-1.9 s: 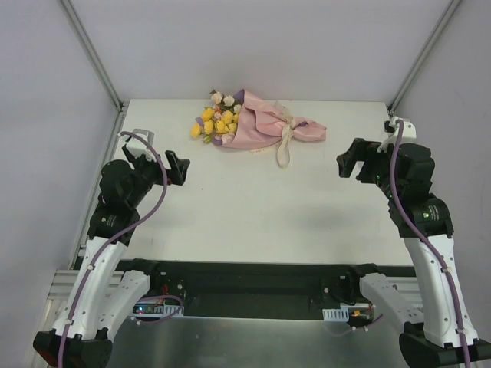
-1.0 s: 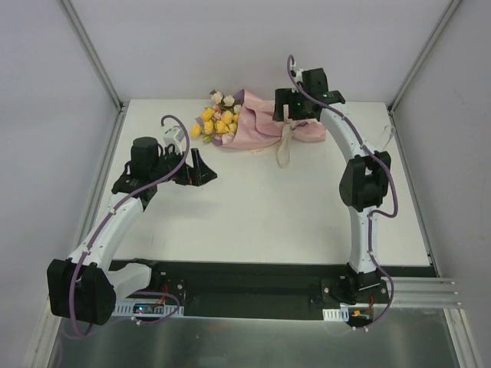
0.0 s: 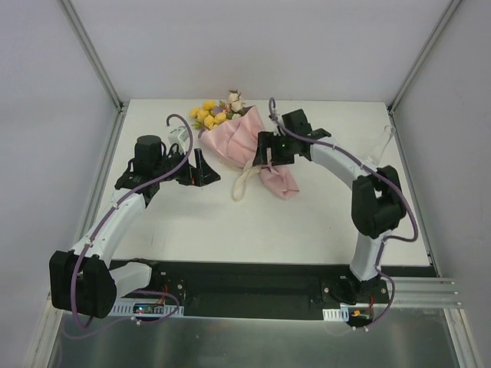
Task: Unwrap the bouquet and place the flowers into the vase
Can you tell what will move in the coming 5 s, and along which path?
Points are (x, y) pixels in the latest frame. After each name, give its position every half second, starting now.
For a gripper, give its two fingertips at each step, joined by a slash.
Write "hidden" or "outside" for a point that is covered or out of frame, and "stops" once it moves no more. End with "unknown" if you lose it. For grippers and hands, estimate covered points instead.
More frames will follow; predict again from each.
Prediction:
flower bouquet in pink paper: (242, 143) (243, 145) (244, 145) (245, 143) (246, 145) (250, 154) (253, 162) stops
cream printed ribbon: (247, 173) (245, 173) (244, 173) (246, 173) (247, 174) (252, 182) (255, 189) (255, 189) (256, 188) (257, 185) (262, 181)
robot's left gripper: (204, 173)/(220, 175) (218, 178)/(230, 179) (232, 154)/(244, 154) (240, 161)/(252, 161) (244, 159)/(256, 161) (250, 172)/(261, 176) (260, 189)/(264, 191) (263, 189)/(263, 189) (264, 188)/(265, 188) (260, 183)/(260, 183) (246, 166)/(247, 166)
robot's right gripper: (255, 164)/(272, 164) (254, 157)/(272, 157) (255, 169)/(256, 169) (261, 167)/(277, 167) (272, 177)/(276, 176) (276, 194)/(280, 193) (281, 181)/(296, 184) (276, 180)/(287, 188) (270, 174)/(276, 178) (282, 172)/(282, 172) (305, 171)/(305, 171)

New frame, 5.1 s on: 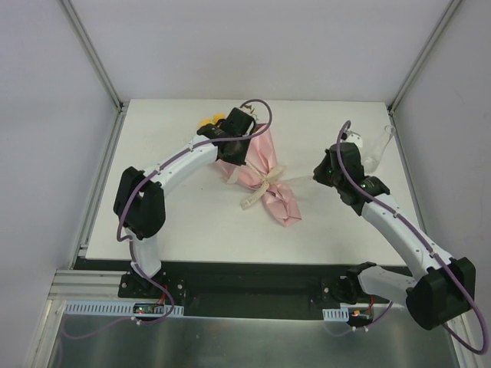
cream printed ribbon: (264, 180) (270, 179) (272, 185) (266, 189) (260, 194) (259, 197) (262, 198) (262, 198) (265, 201) stops
robot's left gripper: (239, 162)/(240, 162) (195, 137)/(196, 137) (162, 129)/(163, 129) (136, 158)/(160, 151) (228, 146)/(245, 148) (255, 169)/(262, 169) (264, 178)/(268, 179) (268, 182)/(270, 182) (269, 189)/(273, 191) (267, 189)/(270, 191) (260, 189)/(266, 193)
robot's right gripper: (316, 170)/(316, 170) (355, 186)/(355, 186) (384, 193)/(384, 193) (389, 182)/(400, 188) (285, 174)/(291, 174) (274, 199)/(275, 199) (274, 200)/(278, 200) (281, 186)/(282, 186) (277, 197)/(277, 197) (270, 198)/(270, 198) (271, 204)/(271, 204)

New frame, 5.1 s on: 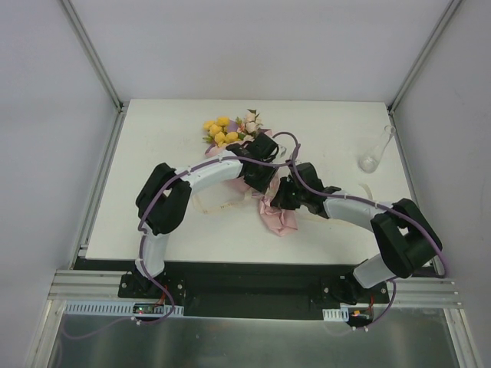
robot's left gripper: (260, 189)/(266, 192) (264, 192)/(267, 194) (265, 191)/(266, 191) (270, 189)/(271, 189) (269, 185)/(273, 188) (264, 186)/(269, 189) (264, 186)/(265, 186) (260, 180)/(261, 180) (265, 181)/(266, 182) (263, 179)/(263, 179) (261, 167)/(261, 168)
robot's right gripper: (271, 204)/(271, 204) (271, 205)/(271, 205) (272, 203)/(272, 203) (273, 197)/(273, 197) (274, 197)/(274, 198) (274, 199)/(274, 199) (273, 199)/(273, 199) (273, 198)/(274, 198) (271, 178)/(276, 181) (268, 184)/(268, 184) (267, 192)/(268, 192)

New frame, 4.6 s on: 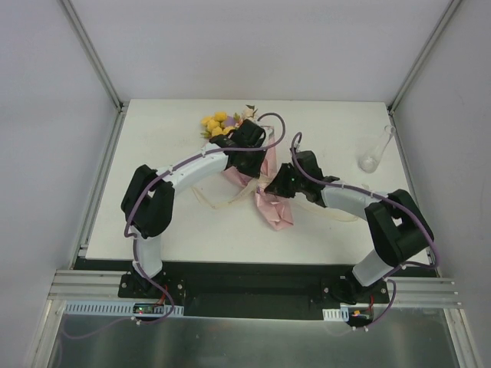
robot's left gripper: (259, 176)/(260, 176) (261, 166)/(262, 166) (257, 181)/(266, 187) (258, 181)/(262, 184) (264, 186)/(265, 186) (268, 188)/(268, 188) (268, 184)/(268, 185) (268, 184)/(269, 185) (265, 181)/(268, 183) (261, 178)/(271, 182) (265, 180)/(269, 182)
robot's right gripper: (266, 190)/(266, 190) (268, 191)/(269, 191) (267, 190)/(269, 190) (269, 195)/(270, 195) (270, 188)/(272, 189) (268, 183)/(270, 185) (267, 185)/(271, 189) (265, 183)/(270, 189) (272, 184)/(272, 184) stops

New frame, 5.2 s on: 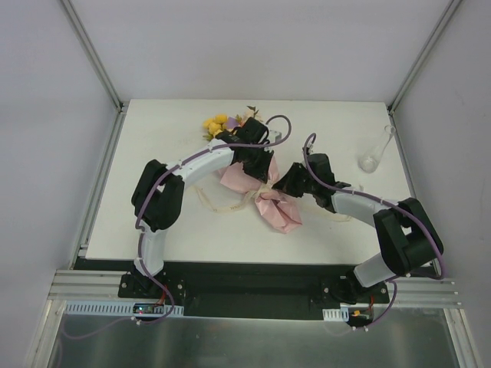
cream printed ribbon: (265, 196) (252, 192) (239, 189) (237, 187) (236, 188) (236, 188) (240, 186) (247, 187) (248, 187) (249, 179) (214, 162)
robot's left gripper: (266, 181)/(268, 181) (255, 161)/(256, 162) (259, 164)/(260, 164) (260, 166)/(261, 166) (253, 166)/(253, 167) (253, 166)/(254, 166) (243, 162)/(244, 162) (243, 160)/(244, 160) (252, 159)/(253, 159) (255, 153)/(256, 153) (213, 99)/(213, 99)
robot's right gripper: (273, 187)/(273, 187) (278, 187)/(279, 187) (270, 184)/(285, 185) (255, 183)/(261, 180) (249, 182)/(260, 175) (256, 190)/(256, 190) (281, 183)/(281, 183) (311, 192)/(311, 192) (281, 189)/(298, 187) (267, 204)/(270, 203) (274, 205)/(278, 204)

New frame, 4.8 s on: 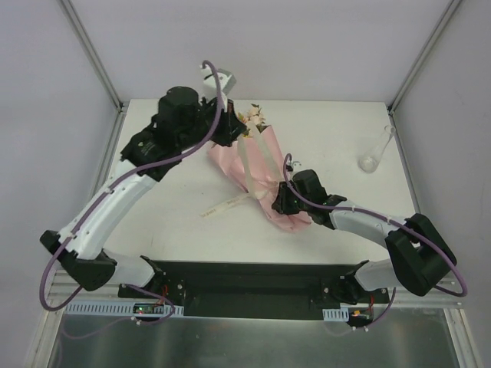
cream printed ribbon: (249, 173) (159, 144) (104, 163) (150, 200) (182, 213) (188, 212) (169, 211) (166, 211) (166, 211) (163, 209) (163, 209)
robot's left gripper: (246, 126)/(247, 126) (111, 67)/(113, 68) outside (161, 115)/(162, 115) (201, 202)/(201, 202) (200, 210)/(201, 209) (162, 206)/(163, 206) (149, 197)/(161, 177) (219, 207)/(223, 204) (192, 202)/(194, 199) (195, 185)/(209, 175)
robot's right gripper: (272, 206)/(277, 205) (274, 204)/(280, 203) (274, 204)/(279, 204) (273, 206)/(278, 205) (272, 207)/(278, 206) (272, 207)/(277, 207) (267, 207)/(275, 206) (261, 204)/(279, 196) (267, 204)/(287, 194) (270, 205)/(291, 194) (273, 199)/(295, 191)

